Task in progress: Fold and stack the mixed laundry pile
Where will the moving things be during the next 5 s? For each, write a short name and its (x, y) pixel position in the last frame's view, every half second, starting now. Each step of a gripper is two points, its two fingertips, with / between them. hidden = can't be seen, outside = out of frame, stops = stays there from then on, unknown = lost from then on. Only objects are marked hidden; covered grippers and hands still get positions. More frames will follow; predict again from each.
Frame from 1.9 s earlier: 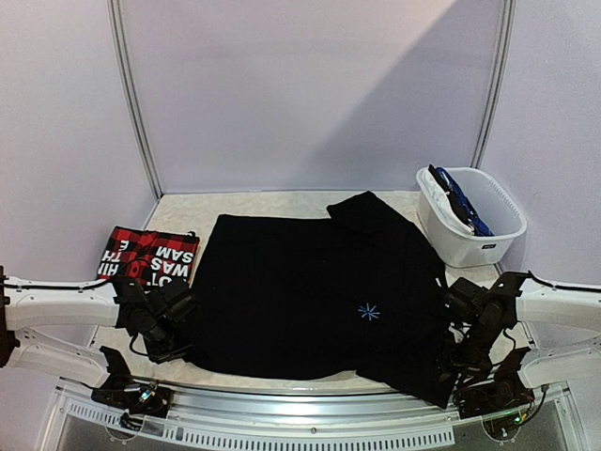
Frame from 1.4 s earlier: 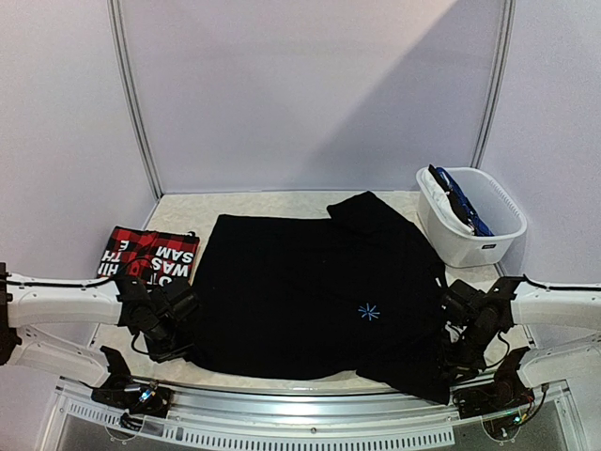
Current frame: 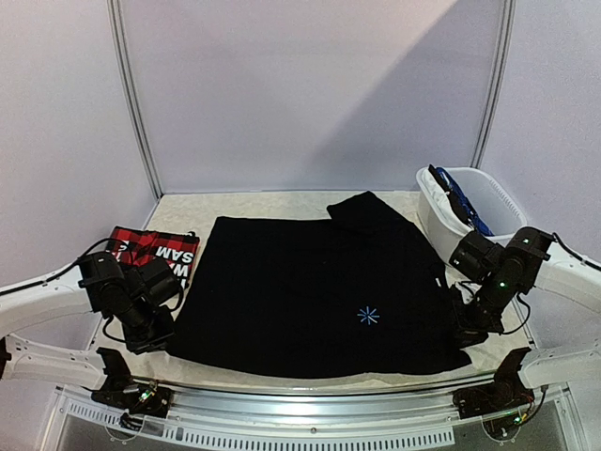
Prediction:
black t-shirt: (321, 293) (322, 281) (322, 272) stops
robot's left gripper: (167, 347)/(167, 347) (170, 323)/(170, 323) (176, 289)/(176, 289) (182, 277)/(182, 277) (187, 279)/(187, 279) (192, 279)/(192, 279) (196, 277)/(198, 276) (190, 261)/(207, 251) (193, 262)/(217, 253) (207, 280)/(230, 276) (201, 286)/(224, 282)
robot's right gripper: (452, 347)/(453, 347) (442, 320)/(443, 320) (442, 291)/(443, 291) (440, 282)/(441, 282) (437, 281)/(438, 282) (432, 274)/(434, 275) (425, 267)/(434, 269) (413, 240)/(436, 246) (425, 247)/(446, 254) (410, 284)/(423, 292) (405, 289)/(417, 296)

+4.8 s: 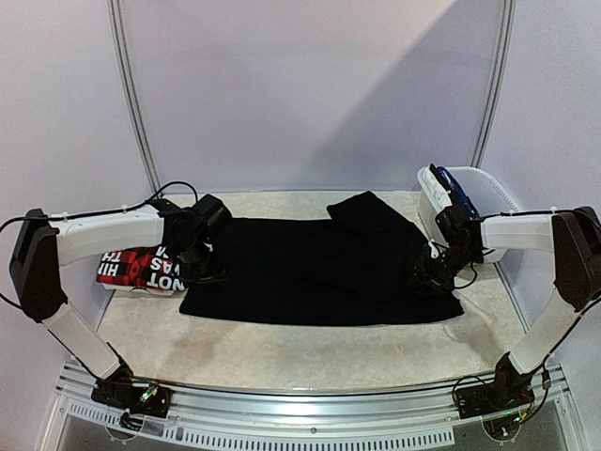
robot's left gripper: (204, 284)/(227, 280) (201, 286)/(223, 283) (201, 286)/(223, 283) (200, 289)/(222, 286) (200, 292)/(222, 289) (202, 289)/(224, 287) (203, 285)/(225, 284) (202, 285)/(224, 285) (204, 288)/(225, 288) (199, 290)/(220, 290) (196, 289)/(218, 289)
robot's right gripper: (406, 286)/(417, 293) (405, 292)/(415, 297) (409, 288)/(411, 289) (409, 270)/(409, 270) (403, 255)/(404, 255) (391, 243)/(393, 244) (375, 228)/(382, 234) (385, 222)/(397, 229) (403, 263)/(410, 266) (385, 261)/(391, 264) (353, 238)/(359, 242)

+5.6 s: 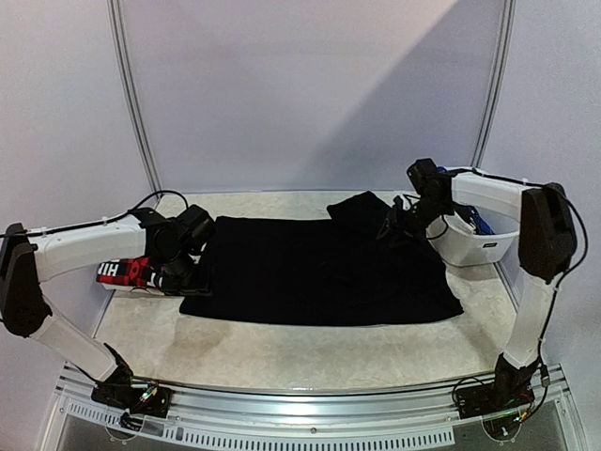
black t-shirt: (323, 268) (323, 268) (323, 268) (323, 268) (324, 278) (326, 289) (327, 299) stops
robot's left gripper: (186, 293)/(211, 293) (172, 319)/(195, 310) (173, 317)/(190, 305) (178, 311)/(193, 300) (188, 308)/(188, 308) (180, 328)/(180, 328) (173, 351)/(173, 351) (155, 349)/(168, 340) (135, 320)/(165, 302) (142, 259)/(179, 248) (168, 246)/(201, 238)
robot's right gripper: (378, 238)/(391, 245) (428, 291)/(448, 304) (450, 306)/(462, 319) (452, 310)/(453, 311) (456, 311)/(456, 312) (468, 321)/(468, 322) (475, 338)/(476, 339) (475, 314)/(496, 334) (479, 243)/(505, 262) (436, 182)/(464, 192) (387, 176)/(410, 179)

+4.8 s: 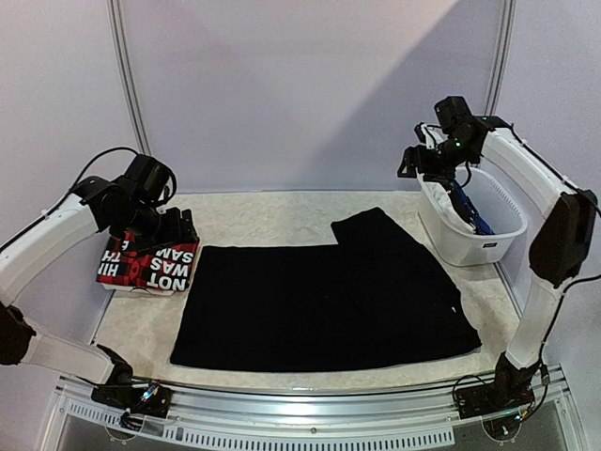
robot's left gripper: (163, 246)/(197, 237) (179, 250)/(211, 243) (194, 248)/(224, 240) (202, 248)/(231, 241) (206, 247)/(235, 240) (207, 247)/(235, 240) (208, 240)/(231, 234) (213, 245)/(230, 233) (211, 250)/(223, 237) (214, 248)/(223, 237) (211, 255)/(218, 246)
robot's right gripper: (399, 175)/(424, 179) (374, 196)/(395, 198) (366, 196)/(382, 198) (370, 201)/(383, 206) (371, 205)/(380, 209) (375, 211)/(375, 211) (374, 207)/(374, 207) (380, 190)/(380, 190) (387, 204)/(388, 204) (390, 214)/(390, 214) (392, 212)/(392, 212)

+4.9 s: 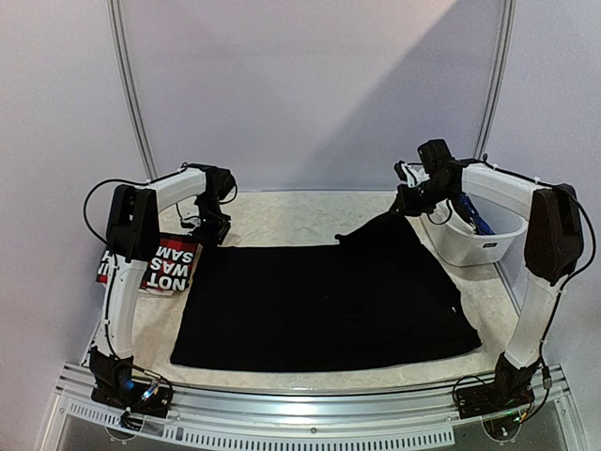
black t-shirt: (328, 303) (328, 303) (328, 301) (328, 300) (329, 301) (327, 307) (325, 314) (324, 318) stops
robot's left gripper: (211, 253)/(218, 244) (211, 253)/(215, 248) (214, 251)/(214, 251) (212, 253)/(212, 253) (214, 248)/(214, 248) (205, 249)/(205, 249) (201, 262)/(201, 262) (200, 274)/(200, 274) (200, 281)/(200, 281) (200, 286)/(200, 286) (196, 293)/(200, 291)
robot's right gripper: (392, 212)/(392, 212) (394, 215)/(394, 215) (397, 210)/(397, 210) (410, 194)/(410, 194) (420, 209)/(420, 209) (430, 218)/(431, 218) (437, 239)/(437, 239) (441, 264)/(442, 264) (444, 285)/(445, 285) (447, 299)/(447, 299) (449, 313)/(450, 314)

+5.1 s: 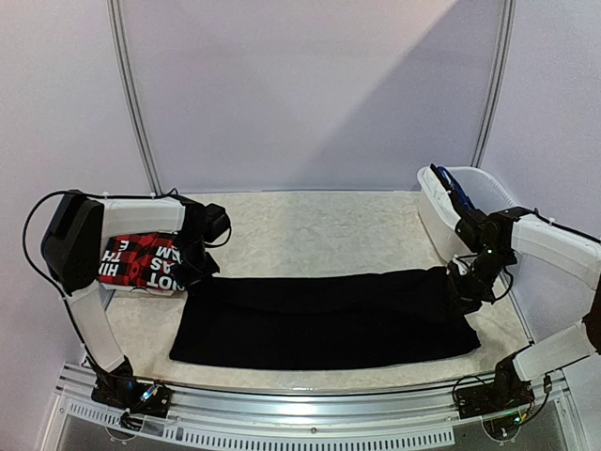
black t-shirt: (323, 320) (323, 320) (323, 320) (323, 320) (315, 318) (306, 315) (302, 313) (344, 311) (349, 311) stops
robot's left gripper: (195, 295)/(201, 292) (183, 286)/(200, 279) (232, 263)/(247, 262) (243, 281)/(256, 283) (231, 295)/(244, 297) (217, 313)/(230, 314) (249, 329)/(261, 330) (322, 331)/(335, 331) (279, 297)/(301, 300) (273, 323)/(289, 331) (287, 338)/(289, 339)
robot's right gripper: (450, 316)/(451, 316) (449, 323)/(464, 326) (432, 285)/(446, 288) (415, 299)/(424, 301) (405, 300)/(415, 302) (374, 267)/(382, 270) (342, 240)/(347, 244) (337, 224)/(340, 229) (338, 218)/(342, 225) (358, 205)/(367, 213) (351, 258)/(363, 261)

